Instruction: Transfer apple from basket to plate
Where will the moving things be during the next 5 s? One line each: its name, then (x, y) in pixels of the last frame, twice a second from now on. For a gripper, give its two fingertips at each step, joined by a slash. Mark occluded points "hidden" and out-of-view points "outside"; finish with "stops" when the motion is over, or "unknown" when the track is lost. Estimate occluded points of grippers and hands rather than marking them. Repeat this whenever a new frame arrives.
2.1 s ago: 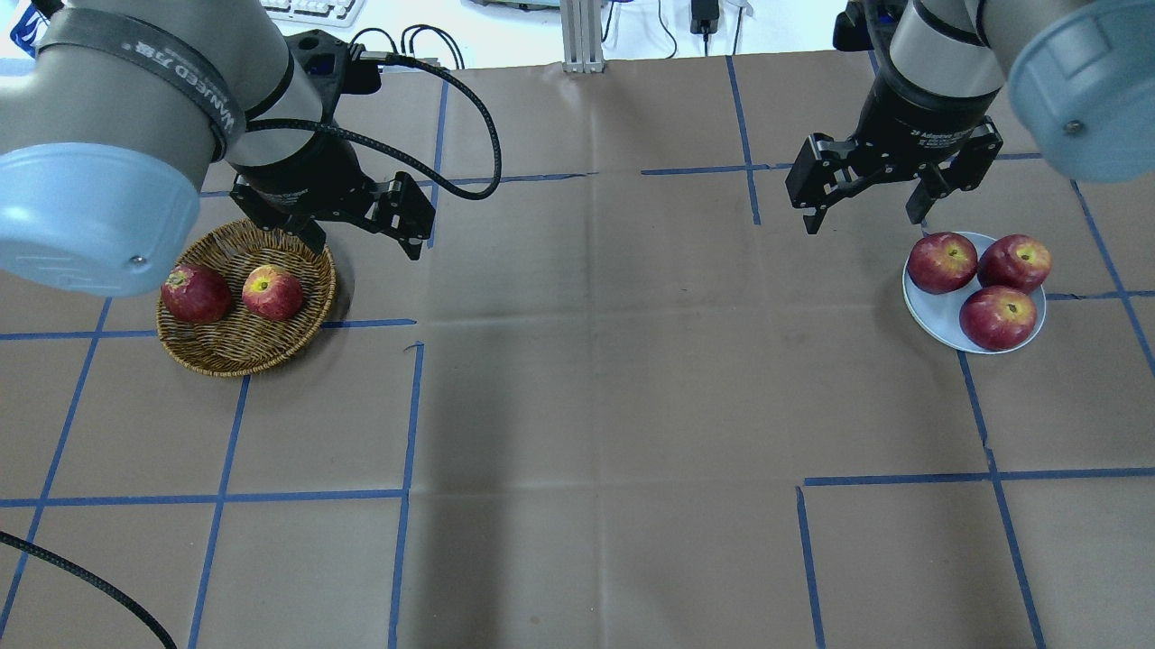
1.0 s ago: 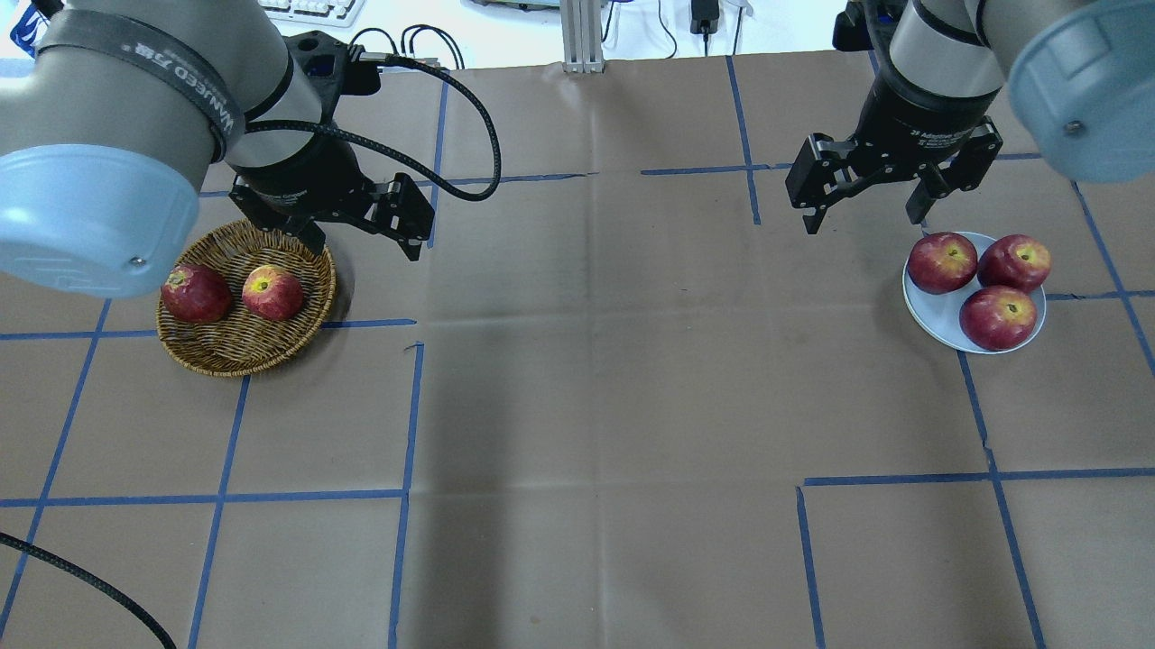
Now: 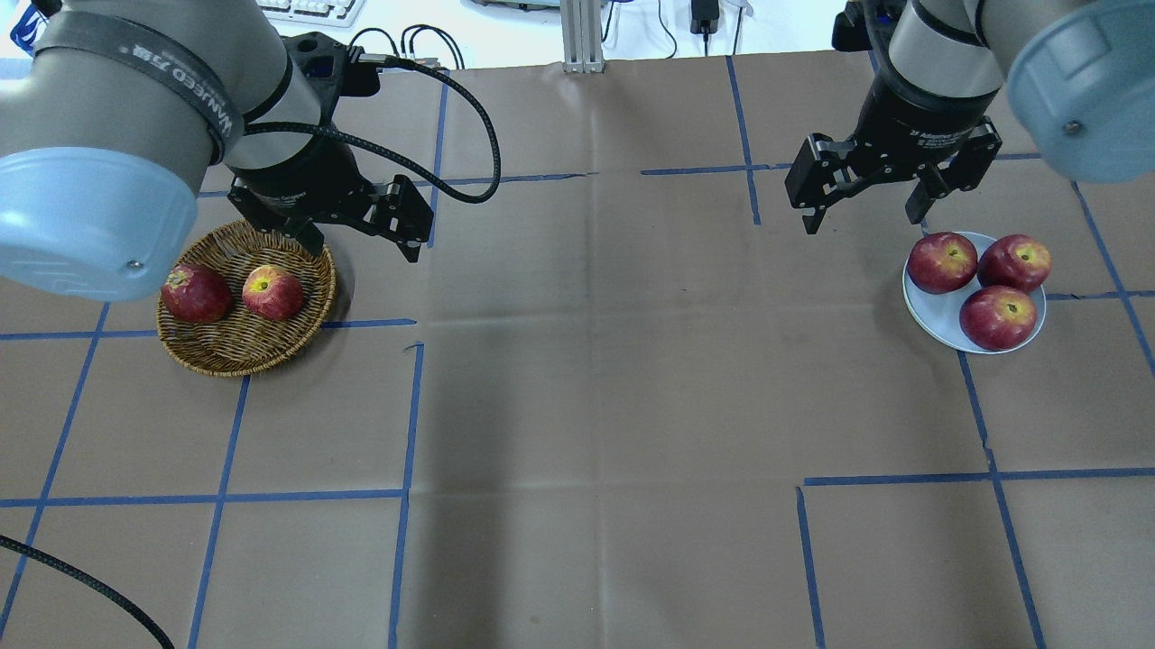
red-yellow apple: (272, 292) (272, 292) (272, 292) (272, 292) (272, 292) (272, 292) (269, 294) (313, 275) (360, 255) (519, 286) (574, 309)
robot's left gripper: (321, 247)/(409, 252) (302, 253)/(387, 258) (251, 279)/(320, 291) (216, 291)/(275, 301) (221, 273)/(277, 283) (236, 284)/(289, 293) (253, 291)/(294, 299) (270, 275)/(300, 281) (361, 251)/(396, 254) (506, 285)/(542, 285) (562, 308)/(597, 309)

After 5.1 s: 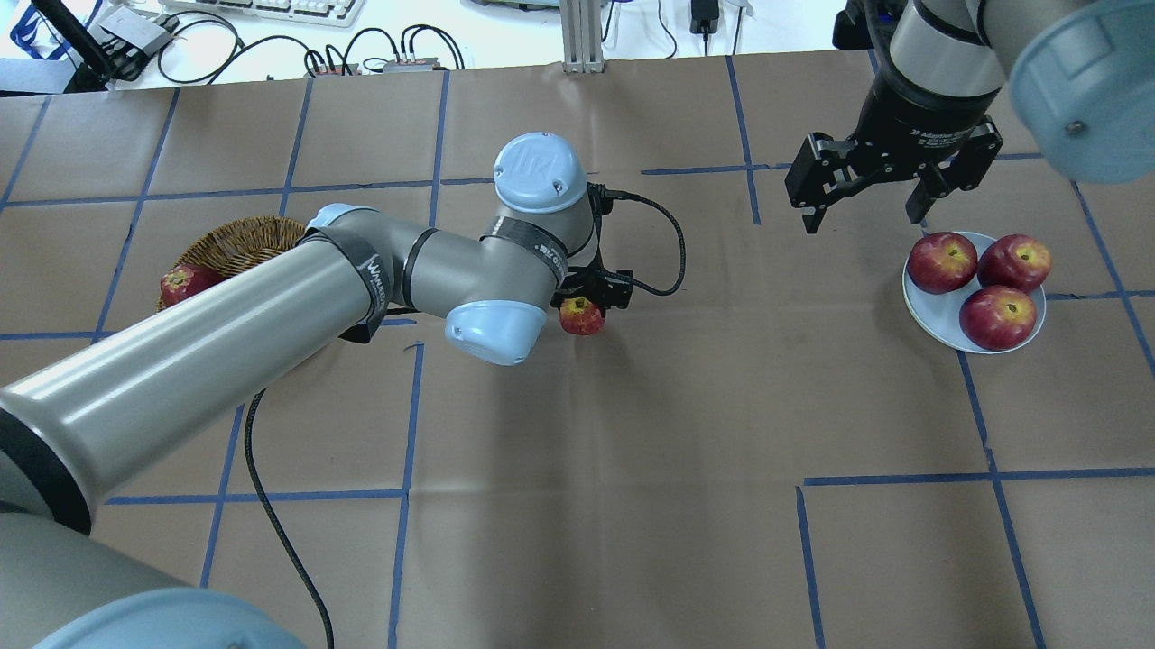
robot's left gripper: (564, 309)/(599, 311) (571, 319)/(605, 321) (560, 317)/(611, 320) (540, 273)/(605, 274) (456, 212)/(533, 220) (294, 208)/(383, 220) (265, 239)/(355, 249) stops
robot's right gripper: (812, 225)/(907, 216) (812, 224)/(906, 216) (812, 224)/(906, 216) (812, 224)/(906, 216) (811, 216)/(905, 207) (756, 207)/(849, 200) (633, 205)/(717, 205) (566, 241)/(639, 243) (565, 286)/(630, 286) (567, 302)/(627, 302) (578, 308)/(618, 308)

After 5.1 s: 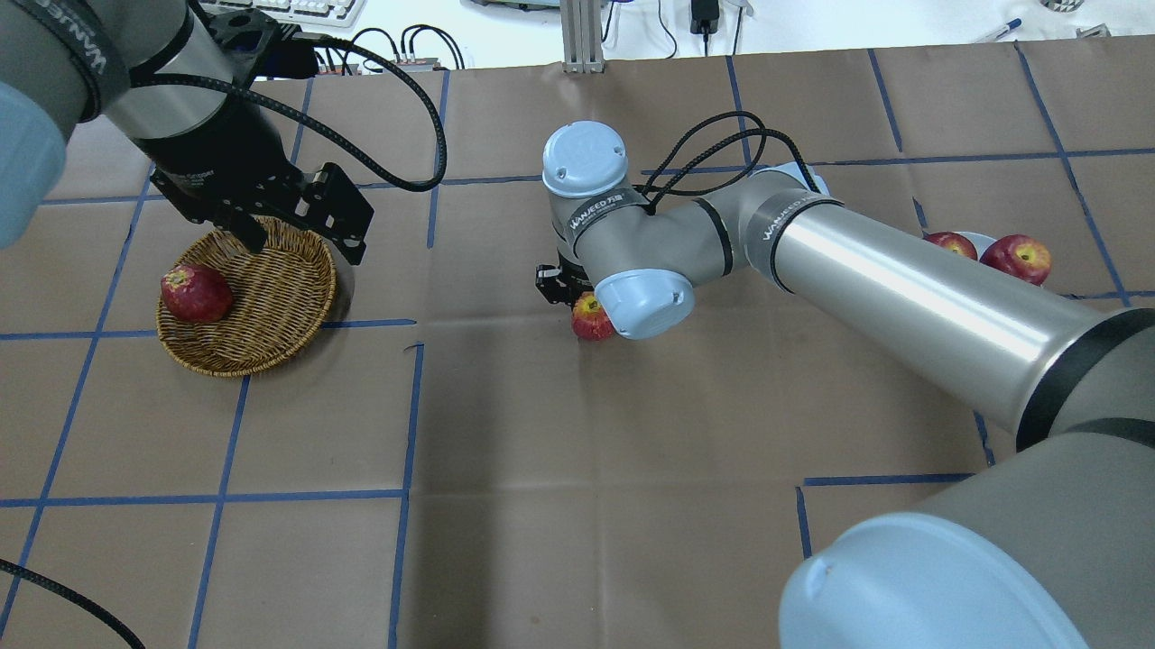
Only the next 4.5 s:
red-yellow apple: (596, 314) (709, 274) (823, 234) (937, 194) (966, 217) (994, 242) (1006, 255) stops
robot's right gripper: (579, 306)/(616, 307) (592, 267)/(628, 269) (730, 208)/(770, 209) (922, 191)/(963, 187) (991, 229)/(1028, 224) (982, 250)/(1018, 245) (984, 249)/(1021, 244) (982, 233)/(1050, 224) (966, 199)/(1042, 188) (841, 220)/(927, 208)

